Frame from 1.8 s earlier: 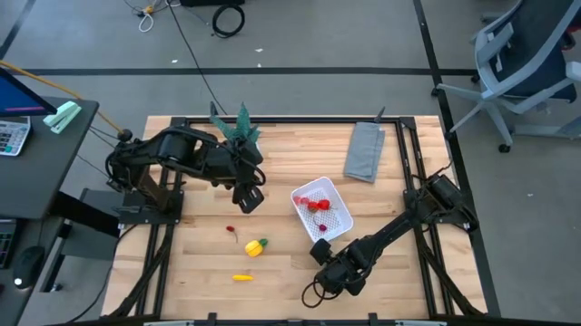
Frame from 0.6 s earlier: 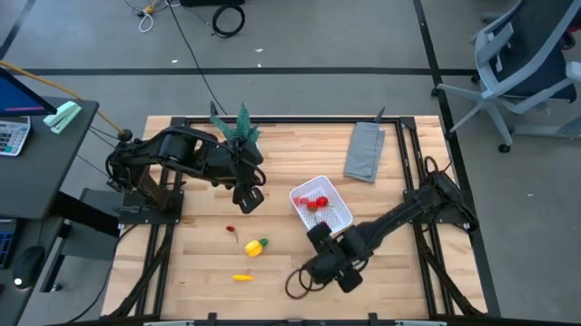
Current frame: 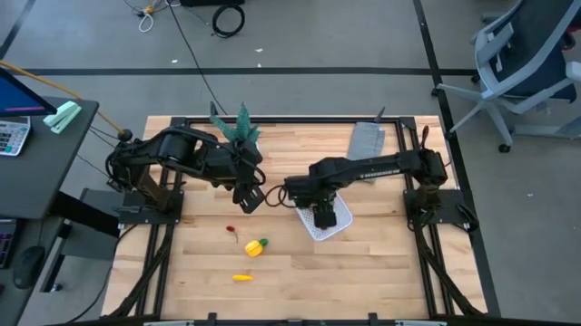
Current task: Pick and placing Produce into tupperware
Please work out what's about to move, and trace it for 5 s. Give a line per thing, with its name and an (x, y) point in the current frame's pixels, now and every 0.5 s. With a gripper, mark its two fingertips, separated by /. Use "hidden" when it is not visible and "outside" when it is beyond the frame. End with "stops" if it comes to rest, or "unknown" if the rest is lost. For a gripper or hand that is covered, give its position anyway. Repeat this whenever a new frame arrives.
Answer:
robot's left gripper: (257, 182)/(259, 184) (257, 182)/(259, 184) (257, 182)/(259, 184) (259, 197)/(262, 202) (245, 241)/(253, 251) (246, 245)/(257, 259) (248, 241)/(257, 255) (253, 243)/(263, 257) (252, 244)/(260, 259) (254, 246)/(262, 260) (269, 251)/(275, 260)
robot's right gripper: (322, 208)/(320, 194) (329, 220)/(327, 206) (325, 226)/(323, 211) (326, 219)/(328, 204) (336, 219)/(333, 201) (381, 189)/(380, 171) stops

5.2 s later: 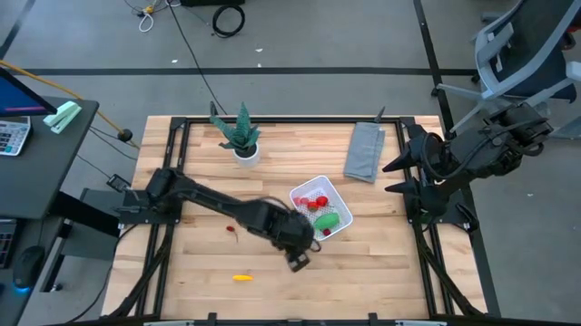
robot's left gripper: (293, 243)/(299, 253) (316, 200)/(323, 209) (318, 209)/(326, 220) (317, 211)/(326, 222) (275, 228)/(281, 241) (247, 261)/(252, 273) (217, 239)/(221, 248) (212, 223)/(213, 235) (216, 222)/(214, 235) (230, 217)/(228, 230) (229, 221)/(228, 233)
robot's right gripper: (385, 190)/(383, 171) (385, 190)/(383, 172) (385, 190)/(383, 172) (385, 190)/(383, 172) (385, 190)/(383, 172) (380, 195)/(378, 176) (371, 206)/(371, 188) (354, 208)/(358, 193) (328, 215)/(333, 201) stops

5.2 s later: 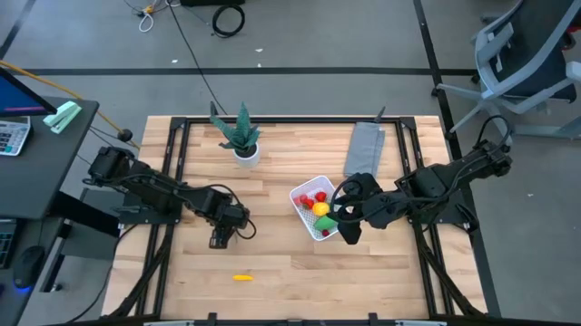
robot's left gripper: (228, 222)/(227, 233) (231, 223)/(231, 233) (231, 228)/(231, 229) (279, 209)/(279, 209) (318, 206)/(318, 206) (324, 209)/(328, 216) (261, 248)/(263, 258) (240, 276)/(242, 289) (239, 275)/(241, 286) (238, 273)/(239, 283) (263, 275)/(263, 275)
robot's right gripper: (327, 215)/(334, 202) (327, 215)/(333, 202) (327, 215)/(333, 202) (328, 203)/(335, 192) (336, 175)/(342, 163) (343, 180)/(350, 168) (346, 181)/(353, 168) (346, 181)/(352, 168) (346, 185)/(352, 172) stops

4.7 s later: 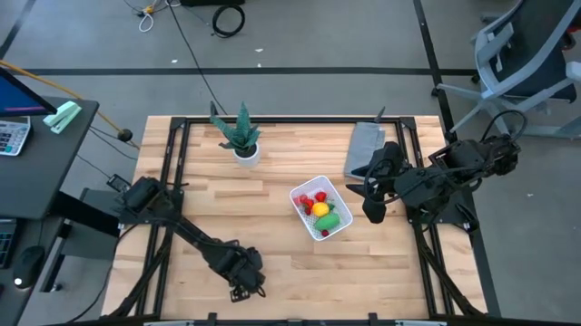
robot's left gripper: (239, 275)/(240, 279) (287, 253)/(287, 253) (309, 202)/(309, 202) (305, 200)/(309, 207) (280, 185)/(283, 193) (193, 148)/(195, 155) (152, 146)/(149, 153) (197, 168)/(194, 175) (218, 178)/(215, 184) (226, 184)/(224, 190) (226, 185)/(225, 190)
robot's right gripper: (346, 186)/(352, 173) (346, 181)/(351, 169) (359, 164)/(363, 151) (360, 164)/(364, 151) (388, 176)/(389, 162) (421, 142)/(422, 130) (397, 179)/(391, 168) (382, 199)/(375, 188) (374, 198)/(369, 188) stops

